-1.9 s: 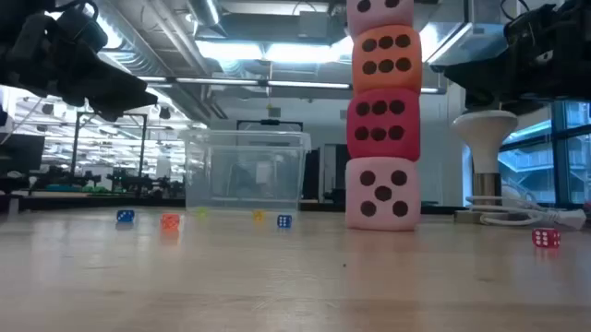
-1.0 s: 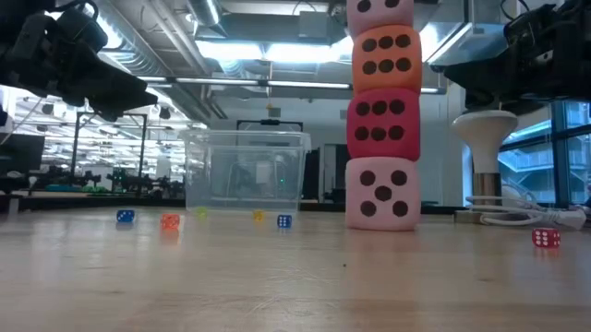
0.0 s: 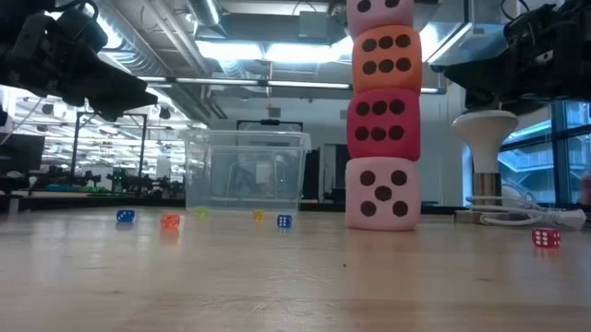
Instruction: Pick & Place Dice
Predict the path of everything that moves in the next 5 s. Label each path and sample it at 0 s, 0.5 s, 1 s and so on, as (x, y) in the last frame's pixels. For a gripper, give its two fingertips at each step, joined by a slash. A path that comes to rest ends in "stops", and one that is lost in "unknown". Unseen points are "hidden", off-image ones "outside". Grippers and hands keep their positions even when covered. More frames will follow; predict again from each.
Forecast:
robot's left gripper: (155, 108)/(144, 98) (155, 108)/(144, 98) (158, 101)/(147, 101) (165, 58)/(158, 33) (164, 61)/(163, 36) (164, 61)/(163, 37) (164, 61)/(163, 36) (164, 60)/(163, 35) (168, 11)/outside outside (215, 16)/outside
robot's right gripper: (442, 73)/(440, 74) (442, 73)/(440, 74) (442, 73)/(440, 74) (442, 69)/(441, 71) (454, 16)/(452, 19) (456, 7)/(454, 11) outside outside outside outside outside

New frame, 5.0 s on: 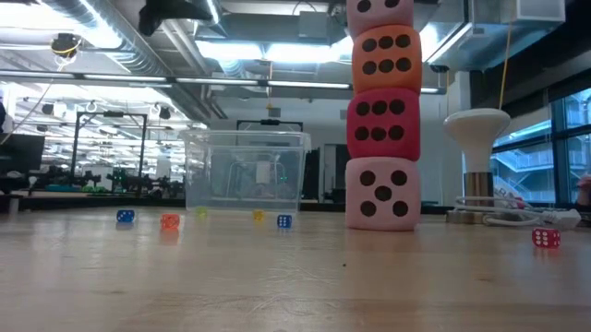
robot's left gripper: (215, 16)/outside (258, 7)/outside (295, 27)/outside (318, 13)/outside (330, 26)/outside (330, 25)/outside (342, 18)/outside (353, 16)/outside (353, 17)/outside (354, 12)/outside outside
robot's right gripper: outside outside outside outside outside outside outside (405, 9)/outside (396, 12)/(380, 4) (395, 4)/outside outside

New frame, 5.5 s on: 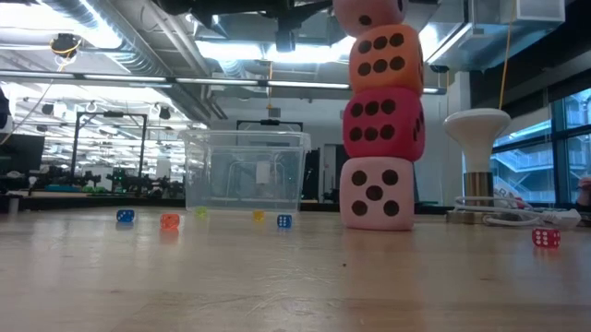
large pink foam die: (370, 4) (366, 1) (352, 1) hidden hidden hidden hidden hidden hidden hidden hidden

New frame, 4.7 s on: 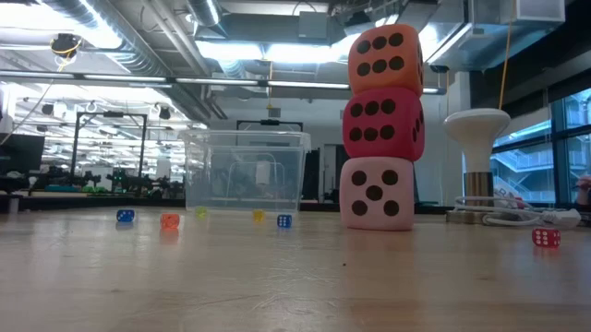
large pink foam die: hidden hidden hidden hidden hidden (263, 47) (237, 124) (226, 167) (223, 173) (222, 174) (222, 184)
robot's left gripper: outside outside outside outside outside (249, 38)/(251, 37) (232, 114)/(232, 114) (225, 150)/(224, 151) (224, 154)/(223, 154) (224, 154)/(223, 154) (218, 151)/(215, 155)

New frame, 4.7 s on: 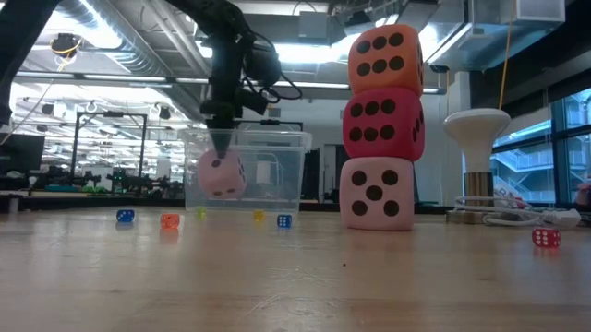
large pink foam die: (222, 174) (222, 190) stops
robot's left gripper: (223, 153)/(222, 154) (214, 149)/(210, 154) (248, 101)/(254, 95) outside outside outside outside outside outside stops
robot's right gripper: outside outside outside outside outside outside outside outside (417, 36)/(371, 21) (412, 72)/(368, 59) (403, 80)/(368, 69)

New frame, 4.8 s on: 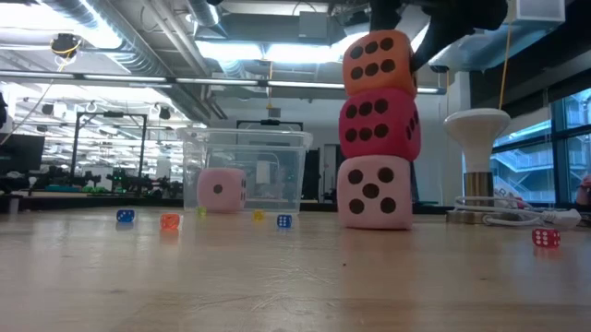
large orange foam die: (380, 65) (380, 62) (380, 59) (379, 51) (378, 41) (378, 41) hidden hidden hidden hidden hidden
robot's right gripper: (408, 85)/(368, 71) (398, 75)/(371, 67) (397, 67)/(375, 62) (388, 40)/(372, 39) (383, 31)/(375, 32) outside/(392, 2) outside outside outside outside outside

